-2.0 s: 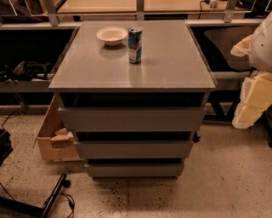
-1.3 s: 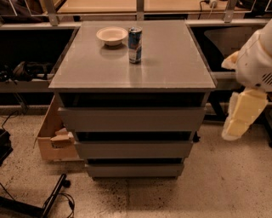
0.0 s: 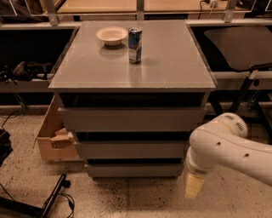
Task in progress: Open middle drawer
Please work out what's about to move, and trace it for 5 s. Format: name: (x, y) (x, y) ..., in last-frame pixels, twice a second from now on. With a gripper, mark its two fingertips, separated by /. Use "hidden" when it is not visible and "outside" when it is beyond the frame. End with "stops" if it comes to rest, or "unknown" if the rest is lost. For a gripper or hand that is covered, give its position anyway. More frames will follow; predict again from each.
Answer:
gray drawer: (134, 148) (134, 148) (134, 148) (134, 148) (134, 148) (134, 148) (134, 148) (134, 152) (133, 155) stops
robot gripper: (190, 198)/(193, 143) (189, 201)/(188, 155) (181, 197)/(181, 154) (173, 191)/(174, 152) (168, 184)/(169, 148) (163, 178)/(164, 145) (161, 172)/(162, 143) (163, 167)/(163, 149) (165, 163)/(165, 155) (166, 171)/(166, 154) (166, 179)/(167, 153)

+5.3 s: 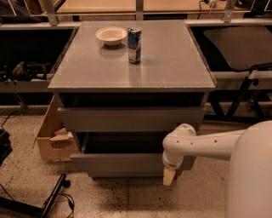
gray drawer: (133, 155) (133, 159) (133, 164) (133, 164) (134, 166) (133, 169) (133, 170) (133, 172) (133, 174) (134, 176) (134, 177)
robot gripper: (167, 184)/(168, 152) (171, 183)/(170, 165) (172, 183)/(172, 174) (173, 182)/(173, 174) (176, 187)/(176, 179) (179, 193)/(178, 185) (180, 195)/(179, 187) (183, 199)/(183, 190) (185, 203)/(185, 194) (188, 207)/(187, 198) (189, 211)/(189, 202)

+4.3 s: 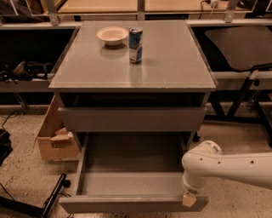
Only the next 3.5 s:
gray drawer: (134, 175) (134, 177) (134, 178) (134, 180) stops
robot gripper: (187, 206)/(187, 197) (189, 209)/(188, 201) (190, 213)/(190, 204) (192, 215)/(191, 208) (194, 216)/(193, 211) (194, 216)/(193, 210) (195, 216)/(194, 209) (196, 216)/(196, 194)

